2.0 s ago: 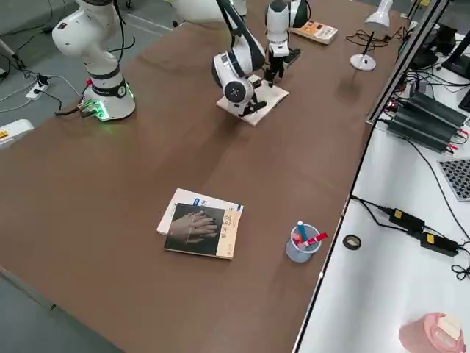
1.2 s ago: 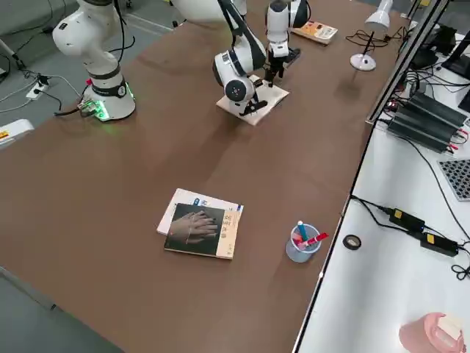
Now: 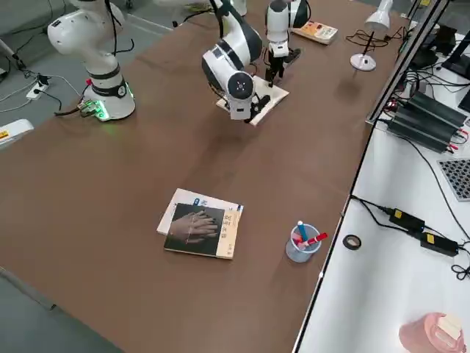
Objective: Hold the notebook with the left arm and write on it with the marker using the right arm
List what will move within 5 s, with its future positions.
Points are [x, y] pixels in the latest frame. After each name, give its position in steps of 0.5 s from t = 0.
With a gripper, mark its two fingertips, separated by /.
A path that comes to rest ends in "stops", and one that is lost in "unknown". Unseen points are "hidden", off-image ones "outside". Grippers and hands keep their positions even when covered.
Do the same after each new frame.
blue and white marker: [239, 108] [235, 124] [232, 137] [233, 146] [234, 155] [236, 163] stops
robot's left gripper: [271, 85]/[280, 77] [271, 85]/[281, 77] [274, 85]/[283, 76] [278, 82]/[287, 74] [286, 72]/[296, 63] [307, 49]/[317, 41] [325, 29]/[334, 22] [328, 19]/[336, 12] [333, 9]/[342, 2] outside outside
robot's right gripper: [237, 98]/[240, 95] [227, 118]/[229, 114] [226, 138]/[228, 134] [226, 158]/[228, 154] [227, 163]/[228, 159] [227, 165]/[231, 155] [227, 170]/[234, 150] [236, 158]/[245, 137] [244, 131]/[258, 113] [247, 100]/[264, 86] [243, 78]/[262, 66]

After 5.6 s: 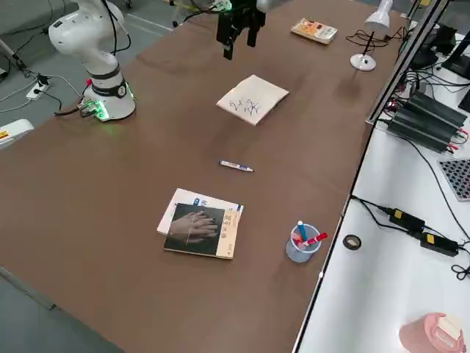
robot's right gripper: [229, 56]/[250, 45] [226, 41]/[248, 30] [229, 45]/[250, 33] [230, 46]/[252, 34] stops

